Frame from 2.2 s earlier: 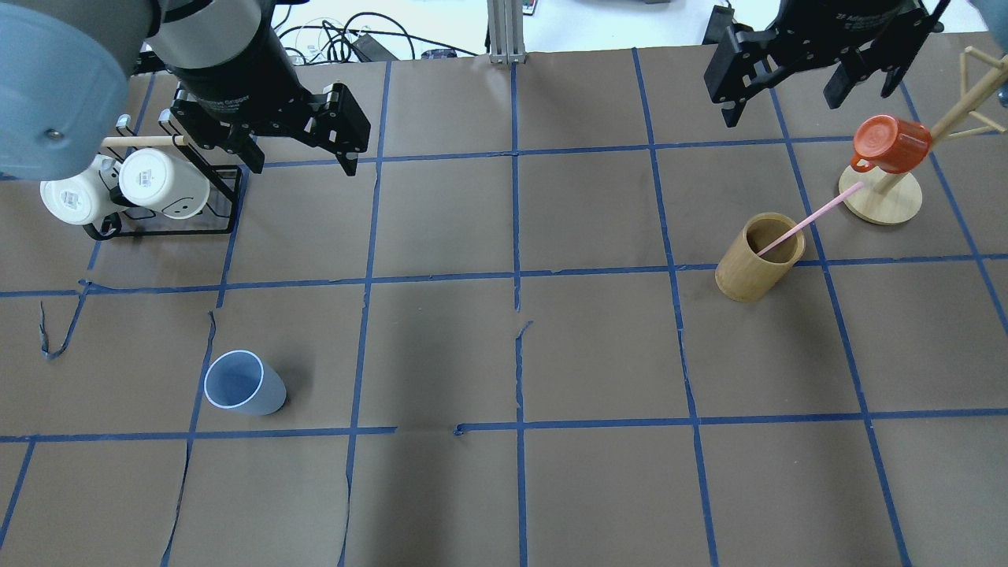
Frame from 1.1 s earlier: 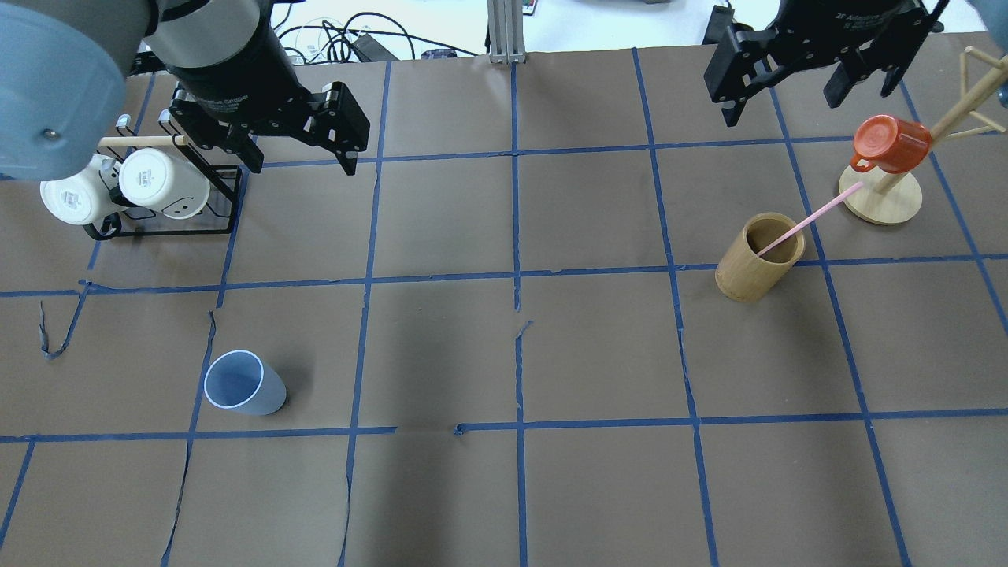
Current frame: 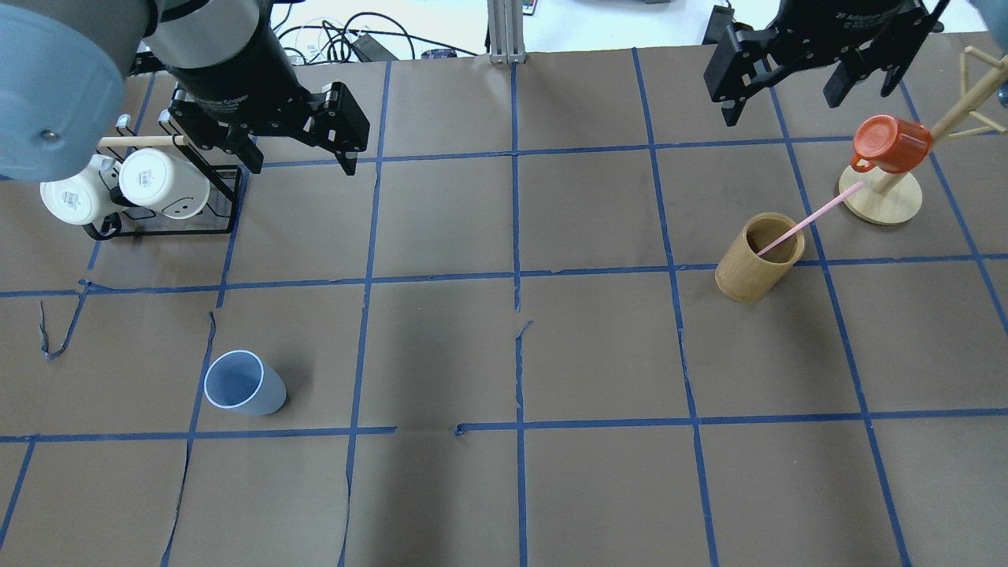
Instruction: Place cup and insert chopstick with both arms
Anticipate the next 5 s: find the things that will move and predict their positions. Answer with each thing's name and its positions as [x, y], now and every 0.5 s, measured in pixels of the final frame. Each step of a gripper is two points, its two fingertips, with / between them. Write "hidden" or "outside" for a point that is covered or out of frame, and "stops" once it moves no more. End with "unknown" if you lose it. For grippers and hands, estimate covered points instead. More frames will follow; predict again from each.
light blue cup: [244, 384] [244, 384] [244, 384] [244, 384] [244, 384] [244, 384] [245, 379] [254, 360] [308, 280] [427, 251] [471, 253]
robot's left gripper: [263, 166]/[348, 166] [263, 166]/[348, 166] [264, 174]/[348, 174] [252, 255]/[326, 256] [248, 325]/[314, 324] [242, 372]/[304, 370] [264, 382]/[286, 381] [275, 354]/[278, 353] [328, 267]/[332, 266] [445, 232]/[448, 231] [520, 241]/[522, 239]
robot's right gripper: [731, 118]/[825, 101] [729, 118]/[822, 102] [727, 114]/[820, 96] [721, 104]/[797, 69] [786, 112]/[821, 60] [855, 143]/[850, 85] [835, 183]/[815, 137] [834, 197]/[813, 157] [831, 196]/[812, 156] [840, 207]/[821, 170] [848, 215]/[833, 183]

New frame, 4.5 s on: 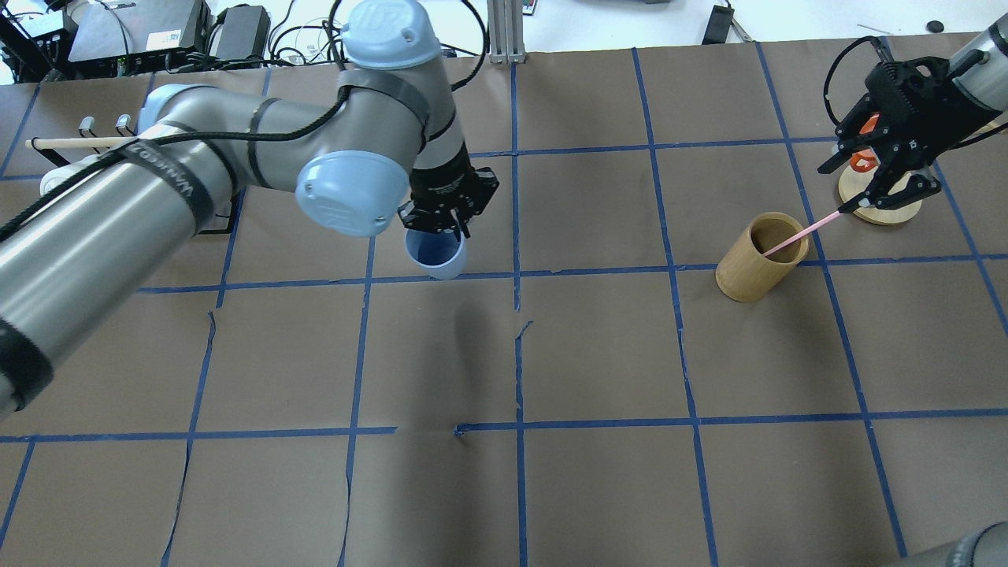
light blue cup: [436, 249] [474, 254] [509, 258] stops
pink chopstick: [800, 235] [799, 231] [799, 227] [799, 230] [800, 227] [807, 217] [803, 203] [761, 175] [692, 157] [575, 170] [535, 200]
robot's left gripper: [455, 232]/[458, 230] [521, 242]/[524, 240] [519, 246]/[532, 239] [463, 222]/[519, 198] [356, 215]/[431, 209] [270, 246]/[356, 254] [261, 192]/[346, 202] [245, 153]/[330, 148] [235, 171]/[322, 161] stops
robot's right gripper: [842, 208]/[823, 172] [848, 215]/[833, 184] [842, 216]/[832, 196] [836, 211]/[833, 204] [836, 206]/[834, 201] [843, 200]/[840, 194] [886, 167]/[885, 161] [822, 119]/[823, 113] [657, 117]/[662, 112] [589, 138]/[596, 135] [533, 179]/[541, 177]

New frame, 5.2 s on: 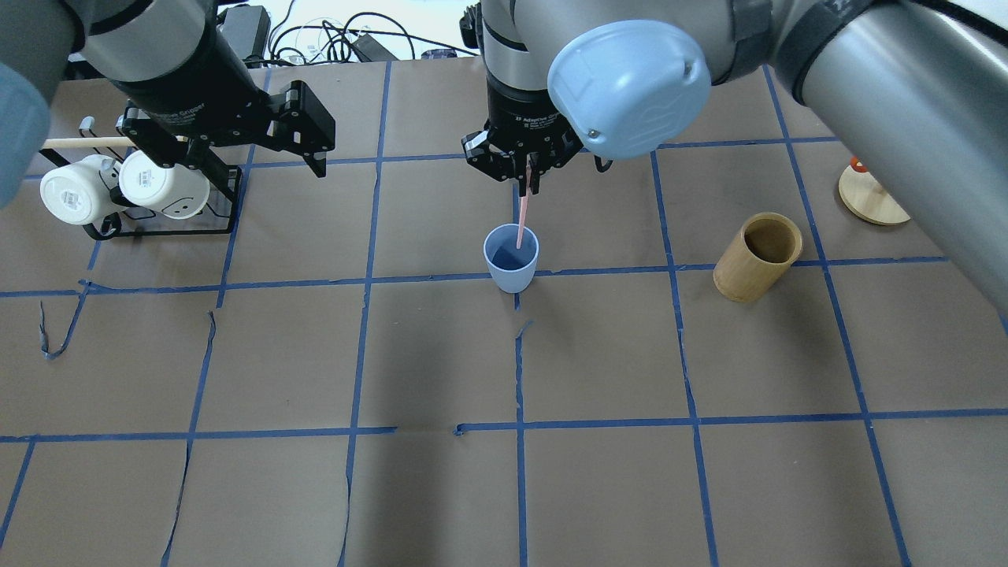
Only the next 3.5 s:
pink chopstick: [523, 214] [521, 231] [524, 243] [527, 255] [529, 265] stops
robot's right gripper: [524, 190]/[531, 188] [521, 212]/[528, 210] [519, 224]/[526, 223] [517, 229]/[524, 228] [494, 201]/[543, 190] [549, 131]/[620, 118] [640, 117]/[722, 97] [664, 136]/[750, 117]

